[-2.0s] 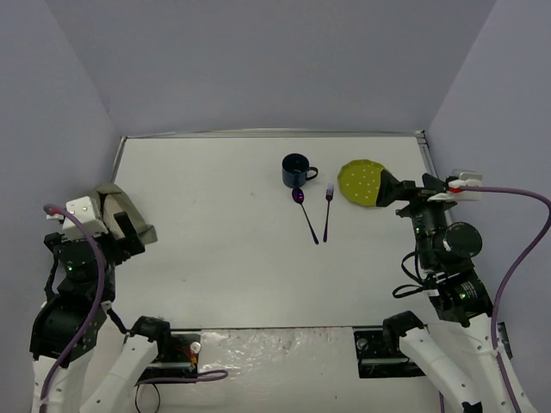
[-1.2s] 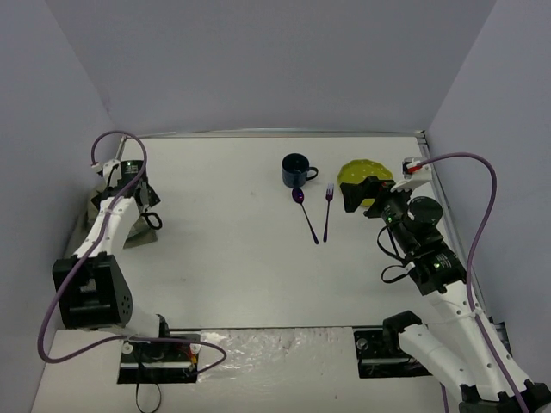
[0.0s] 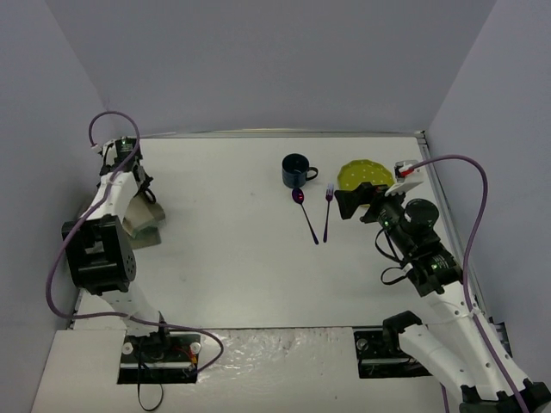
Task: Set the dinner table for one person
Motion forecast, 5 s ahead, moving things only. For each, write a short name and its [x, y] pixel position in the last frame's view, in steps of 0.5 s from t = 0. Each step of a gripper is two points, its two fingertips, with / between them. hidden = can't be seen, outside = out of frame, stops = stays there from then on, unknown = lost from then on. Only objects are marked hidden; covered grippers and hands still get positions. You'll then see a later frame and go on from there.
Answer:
green and tan cloth placemat: [115, 225] [188, 218] [209, 228] [211, 227] [211, 227] [211, 227] [211, 227] [211, 227] [211, 227] [211, 227] [205, 230]
robot's left gripper: [142, 187]/[142, 187] [226, 178]/[226, 178] [237, 207]/[258, 195] [155, 215]/[175, 196] [145, 234]/[166, 214] [144, 243]/[165, 223] [142, 249]/[157, 227] [138, 237]/[149, 215] [139, 231]/[149, 210] [141, 231]/[149, 213] [142, 218]/[142, 218]
robot's right gripper: [337, 192]/[365, 189] [314, 196]/[340, 192] [282, 224]/[305, 215] [279, 225]/[299, 217] [279, 221]/[295, 213] [279, 223]/[293, 215] [285, 221]/[286, 220] [285, 221]/[285, 221] stops

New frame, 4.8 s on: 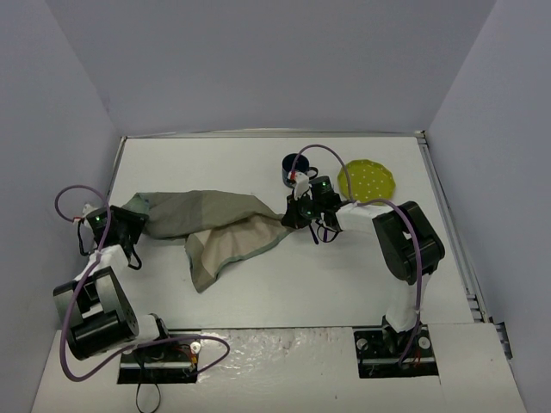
green and tan cloth placemat: [210, 227] [199, 232] [197, 198] [197, 160] [194, 152] [198, 186] [192, 200] [182, 193] [182, 193] [188, 158] [189, 152]
robot's left gripper: [143, 223]/[146, 216] [124, 191]/[124, 191] [86, 129]/[86, 129] [103, 111]/[103, 111] [97, 112]/[97, 112] [134, 236]/[134, 236] [109, 176]/[109, 176] [70, 141]/[70, 141] [86, 141]/[86, 141] [99, 74]/[99, 74] [129, 195]/[129, 195]
robot's right gripper: [281, 223]/[281, 223] [283, 219]/[283, 219] [291, 150]/[291, 150] [275, 110]/[275, 110] [280, 104]/[280, 104] [261, 237]/[261, 237] [261, 221]/[261, 221] [283, 170]/[283, 170] [277, 147]/[277, 147] [270, 98]/[270, 98] [272, 205]/[272, 205]

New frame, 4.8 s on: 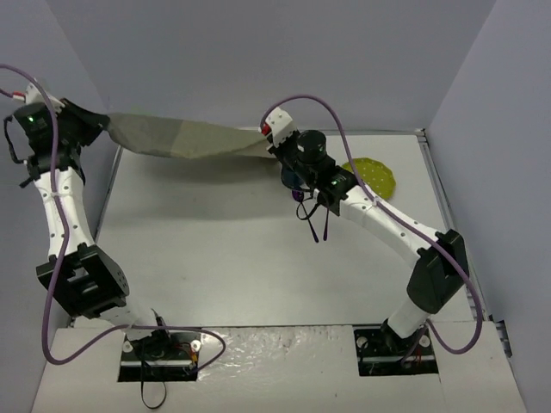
green and tan cloth placemat: [189, 141] [189, 164] [189, 186] [187, 207] [189, 208] [191, 208] [192, 215] [190, 221] [189, 224] stops
robot's left gripper: [108, 120]/[108, 120] [128, 215]/[128, 215] [109, 225]/[109, 225] [94, 235]/[107, 223] [117, 214]/[136, 204] [131, 233]/[149, 226] [122, 254]/[138, 245] [111, 252]/[128, 239] [141, 219]/[158, 210] [144, 218]/[161, 211] [138, 224]/[155, 217]
robot's right gripper: [275, 140]/[275, 140] [261, 242]/[261, 242] [265, 243]/[265, 243] [266, 257]/[273, 249] [240, 231]/[255, 219] [249, 245]/[263, 235] [262, 269]/[276, 257] [256, 238]/[273, 227] [257, 207]/[264, 204] [264, 217]/[272, 215] [273, 233]/[281, 231]

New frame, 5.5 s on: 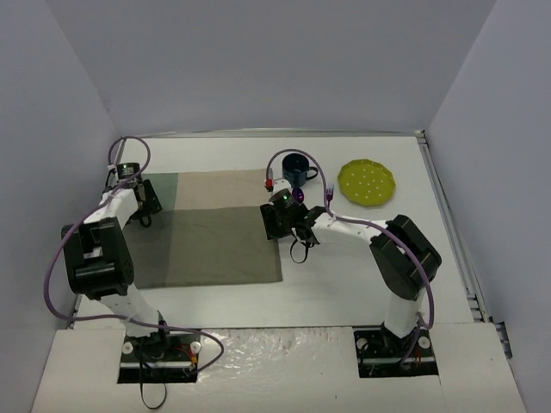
green and tan cloth placemat: [188, 228] [188, 228] [188, 228] [186, 231] [183, 240] [182, 245] stops
robot's left gripper: [134, 219]/[153, 212] [135, 200]/[159, 190] [143, 214]/[166, 205] [140, 217]/[163, 209] [136, 226]/[160, 217] [134, 231]/[158, 223] [128, 224]/[154, 214] [132, 190]/[163, 180] [151, 208]/[183, 203] stops
robot's right gripper: [268, 230]/[280, 226] [259, 212]/[274, 207] [265, 214]/[276, 211] [268, 222]/[276, 219] [265, 232]/[272, 229] [264, 238]/[272, 236] [271, 241]/[284, 237] [340, 187]/[366, 198] [384, 202]/[399, 217] [381, 198]/[391, 209] [382, 197]/[386, 202]

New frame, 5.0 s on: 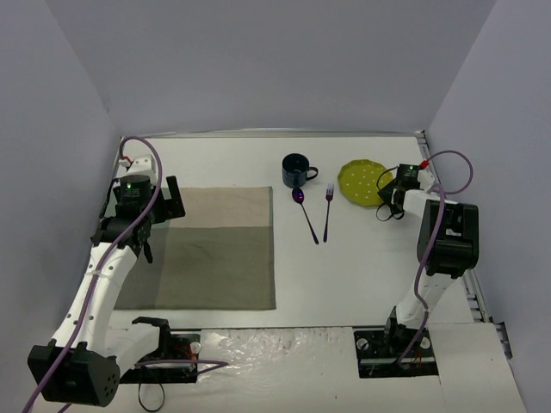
green polka-dot plate: [366, 182] [364, 186] [368, 194] [349, 190] [310, 198] [295, 203] [291, 203] [289, 203] [288, 202] [276, 209] [252, 215]
robot's left gripper: [148, 209]/[179, 203] [151, 209]/[183, 204] [162, 210]/[193, 206] [183, 204]/[212, 201] [227, 194]/[255, 192] [251, 199]/[276, 198] [256, 201]/[273, 200] [258, 203]/[270, 203] [261, 200]/[262, 200] [249, 200]/[249, 200] [223, 215]/[224, 215]
robot's right gripper: [382, 197]/[386, 202] [386, 202]/[386, 202] [392, 206]/[392, 206] [373, 200]/[374, 201] [335, 204]/[335, 204] [322, 207]/[323, 207] [320, 204]/[320, 204] [317, 204]/[318, 205] [317, 205]/[317, 205] [307, 207]/[307, 208] [296, 207]/[304, 211]

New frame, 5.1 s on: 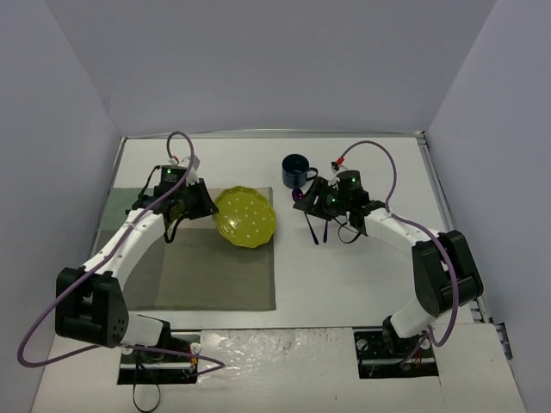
green polka-dot plate: [244, 217] [207, 209] [193, 225] [189, 238] [185, 244] [184, 250] stops
robot's left gripper: [217, 209]/[218, 209] [177, 209]/[178, 209] [160, 227]/[161, 226] [159, 244]/[160, 243] [156, 253]/[157, 252] [156, 264]/[158, 262] [136, 258]/[156, 237] [145, 225]/[176, 217] stops
robot's right gripper: [295, 206]/[304, 210] [296, 204]/[305, 207] [295, 212]/[304, 215] [294, 216]/[302, 219] [294, 217]/[303, 219] [295, 219]/[303, 221] [300, 212]/[314, 214] [299, 176]/[325, 167] [309, 173]/[324, 158] [305, 180]/[316, 167] [307, 172]/[309, 170]

